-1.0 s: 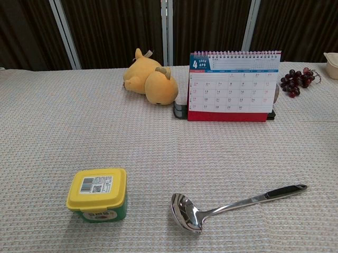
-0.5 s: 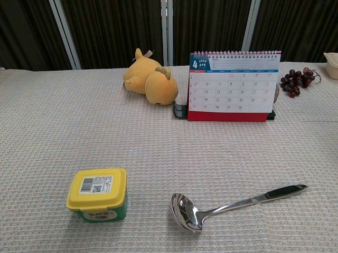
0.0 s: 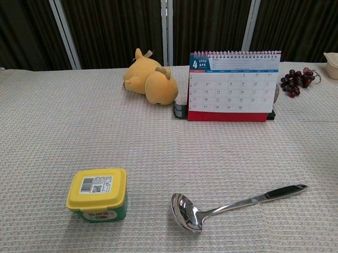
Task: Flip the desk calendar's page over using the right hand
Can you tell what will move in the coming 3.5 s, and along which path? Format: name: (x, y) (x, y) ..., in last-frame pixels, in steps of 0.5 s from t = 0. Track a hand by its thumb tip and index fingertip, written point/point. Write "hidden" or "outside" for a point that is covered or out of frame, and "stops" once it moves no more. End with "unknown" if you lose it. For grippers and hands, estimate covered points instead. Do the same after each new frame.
spiral-bound desk calendar: (233, 86) (233, 86) (233, 86) (233, 86) (231, 85) (227, 85) (228, 73) (227, 82)
right robot hand: outside (272, 90)/(283, 108) (262, 102)/(266, 112) (266, 105)/(267, 113) (256, 103)/(257, 111) (229, 88)/(238, 93) (254, 15)/(254, 30) (253, 16)/(250, 35)

